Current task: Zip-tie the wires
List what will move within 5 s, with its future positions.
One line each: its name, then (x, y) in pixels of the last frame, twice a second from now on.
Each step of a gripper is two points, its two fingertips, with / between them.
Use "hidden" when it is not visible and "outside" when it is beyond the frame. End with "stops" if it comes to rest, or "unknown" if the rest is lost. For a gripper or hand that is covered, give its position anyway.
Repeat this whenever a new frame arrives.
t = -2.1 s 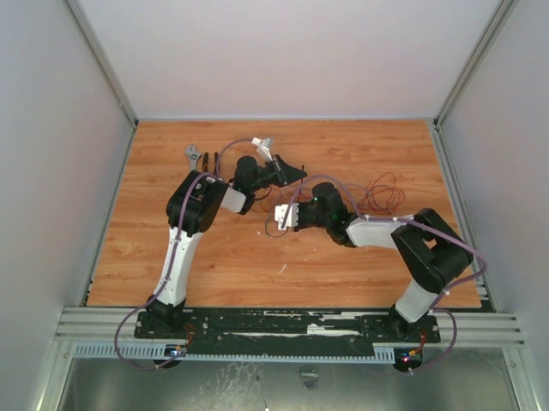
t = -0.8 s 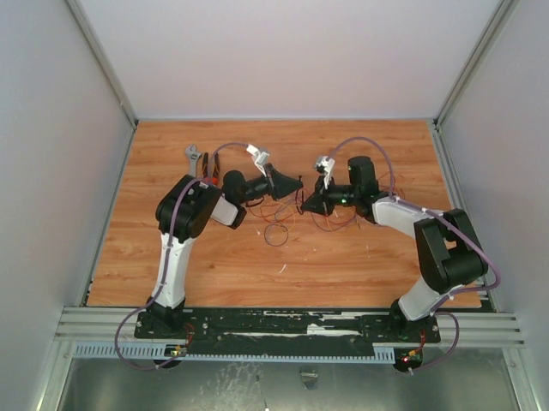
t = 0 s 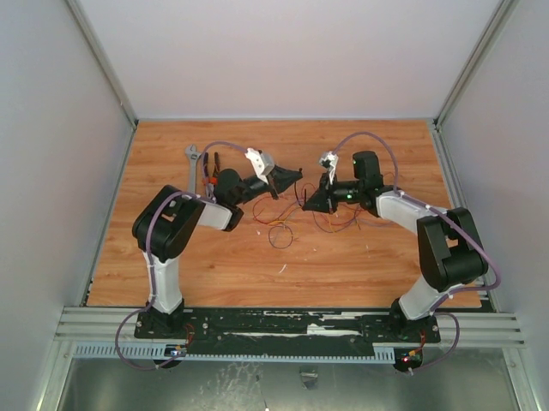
black zip tie: (298, 193) (297, 198) (298, 203) stops
left gripper: (302, 174)/(302, 176) (300, 181)/(300, 182) (302, 187)/(302, 188) stops

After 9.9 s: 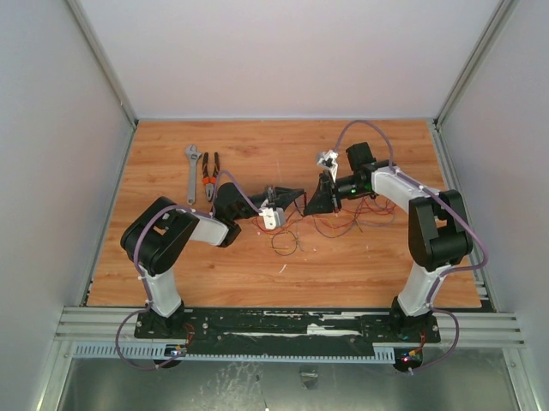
right gripper: (304, 212)/(305, 213) (303, 210)/(304, 212) (304, 208)/(304, 210) (304, 208)/(305, 210) (305, 209)/(305, 211) (305, 210)/(305, 212) (304, 206)/(305, 208) (304, 203)/(305, 205) stops

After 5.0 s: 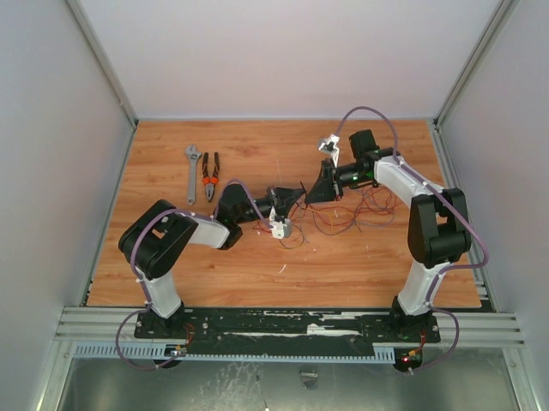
left gripper: (305, 190)/(305, 192) (304, 189)/(304, 191) (304, 191)/(304, 192) (305, 193)/(305, 194) (305, 193)/(305, 195) (305, 193)/(305, 195) (305, 193)/(305, 195) (305, 193)/(305, 195) (289, 189)/(293, 194) (273, 183)/(281, 193) (272, 181)/(283, 187)
right gripper: (305, 200)/(305, 203) (304, 199)/(305, 202) (307, 200)/(307, 203) (311, 201)/(311, 206) (314, 191)/(311, 200) (313, 176)/(308, 191) (306, 182)/(303, 192) (301, 188)/(301, 191) (301, 184)/(301, 187) (300, 180)/(301, 183) (295, 177)/(296, 180)

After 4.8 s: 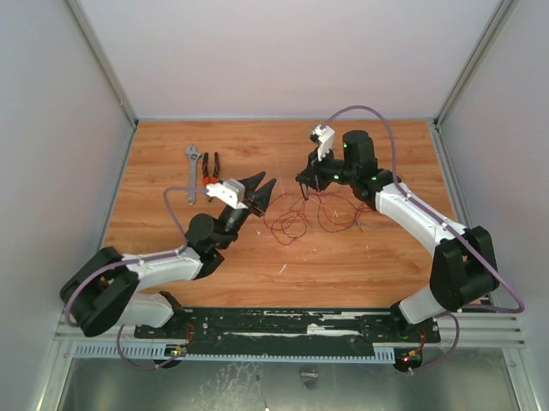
black zip tie: (305, 191) (301, 191) (299, 192) (298, 191) (298, 190) (298, 189) (297, 189) (295, 187) (293, 183) (291, 174) (293, 169)
left gripper: (265, 172)/(276, 179) (279, 190)/(290, 196) (289, 196)/(298, 202) (291, 189)/(299, 193) (293, 184)/(300, 188) (295, 180)/(300, 185) (296, 179)/(299, 182) (296, 180)/(298, 182) (295, 182)/(296, 184) stops
right gripper: (296, 177)/(297, 180) (294, 177)/(295, 179) (293, 176)/(294, 179) (293, 176)/(294, 178) (293, 175)/(294, 177) (293, 175)/(294, 177) (292, 174)/(293, 177) (291, 173)/(292, 176) (289, 169)/(290, 170) (289, 155)/(290, 156) (295, 146)/(296, 148)

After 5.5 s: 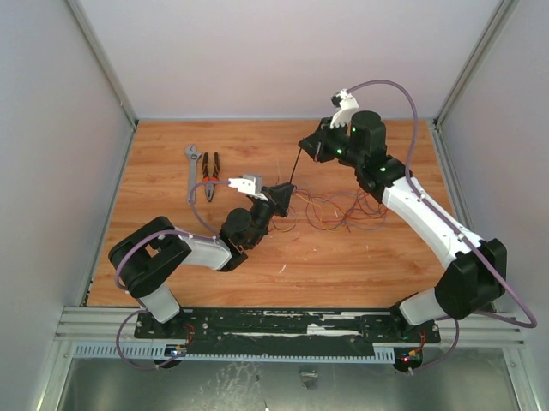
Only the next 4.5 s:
black zip tie: (295, 166) (298, 164) (303, 161) (296, 164) (295, 162) (292, 153) (290, 149) (289, 146) (289, 142) (288, 140)
bundle of thin coloured wires: (329, 208) (329, 208) (329, 208) (327, 210) (325, 210) (322, 210) (317, 209) (314, 208) (312, 206) (310, 205)
left gripper: (293, 183)/(294, 185) (293, 184)/(295, 186) (293, 184)/(295, 186) (290, 193)/(292, 194) (287, 190)/(289, 192) (285, 182)/(287, 183) (282, 178)/(285, 180) (282, 176)/(284, 177) (281, 173)/(284, 175) (280, 170)/(283, 172)
right gripper: (298, 142)/(299, 145) (305, 138)/(305, 140) (313, 134)/(314, 135) (327, 130)/(317, 137) (346, 136)/(322, 150) (355, 165)/(330, 180) (347, 168)/(325, 189) (337, 171)/(318, 191) (327, 174)/(311, 193) (319, 176)/(305, 194)

